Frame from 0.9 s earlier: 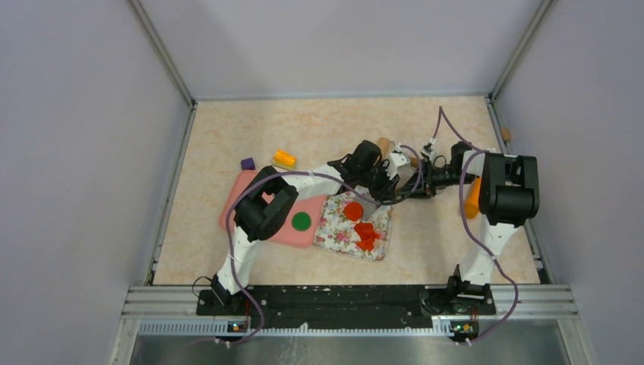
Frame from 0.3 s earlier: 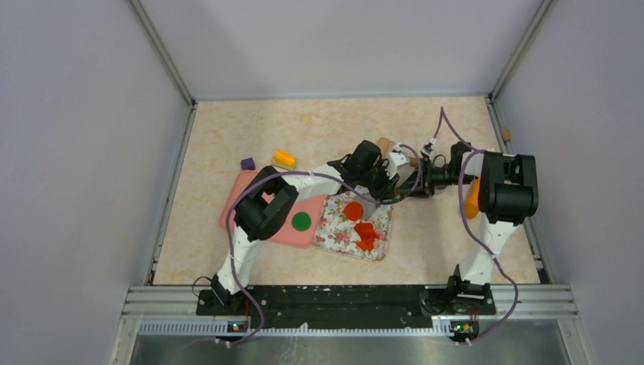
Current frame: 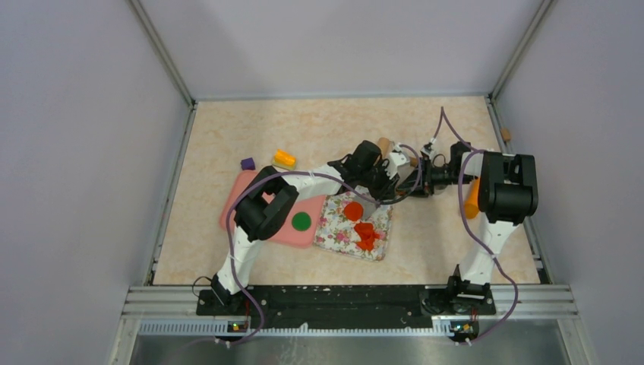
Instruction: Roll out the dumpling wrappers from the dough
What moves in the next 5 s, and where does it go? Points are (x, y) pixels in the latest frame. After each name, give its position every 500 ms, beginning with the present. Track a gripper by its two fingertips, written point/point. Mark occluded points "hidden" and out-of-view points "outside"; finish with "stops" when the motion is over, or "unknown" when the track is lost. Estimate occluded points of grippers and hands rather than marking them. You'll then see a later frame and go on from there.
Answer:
metal scraper with wooden handle: (380, 200) (381, 202) (380, 197) (378, 194) (376, 196) (373, 196) (369, 195) (350, 176) (337, 172) (328, 175) (319, 178)
orange dough disc: (353, 211) (353, 211) (353, 211) (353, 211) (353, 211) (353, 211) (351, 209) (332, 191) (321, 188) (314, 194) (307, 199)
robot's left gripper: (394, 194)/(396, 198) (387, 197)/(392, 207) (348, 159)/(356, 168) (338, 171)/(347, 179) (333, 168)/(342, 176) (326, 171)/(335, 179) (309, 164)/(319, 171) (281, 159)/(292, 167) (270, 169)/(282, 176) (267, 174)/(279, 180) (265, 173)/(278, 179)
robot's right gripper: (396, 189)/(398, 193) (396, 192)/(398, 195) (395, 192)/(396, 194) (393, 184)/(395, 186) (391, 190)/(392, 192) (387, 185)/(388, 188) (386, 184)/(386, 186) (371, 159)/(371, 161) (335, 157)/(335, 159) (330, 163)/(332, 164) (327, 165)/(330, 166)

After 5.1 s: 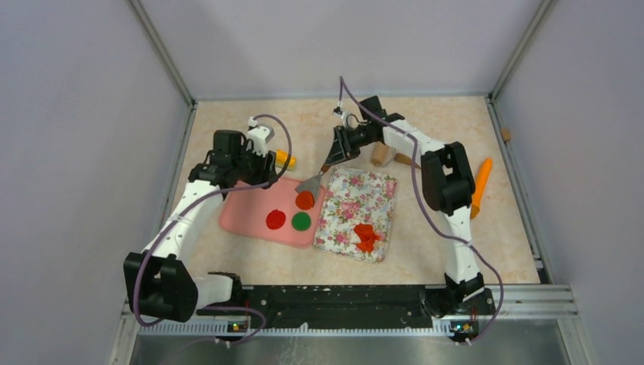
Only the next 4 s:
metal scraper with wooden handle: (316, 178) (316, 167) (386, 144) (410, 211) (415, 228) stops
robot's left gripper: (264, 173)/(277, 178) (264, 169)/(277, 175) (276, 165)/(287, 172) (280, 160)/(291, 167) (280, 161)/(292, 168) (280, 162)/(292, 168) (281, 164)/(293, 171) (276, 162)/(290, 169) (225, 123)/(256, 124)
robot's right gripper: (325, 165)/(329, 165) (321, 155)/(325, 151) (398, 131)/(402, 128) (421, 192)/(424, 189) (423, 209)/(425, 207) (429, 204)/(434, 201) (436, 187)/(447, 182) (435, 164)/(447, 160) (457, 113)/(484, 115)

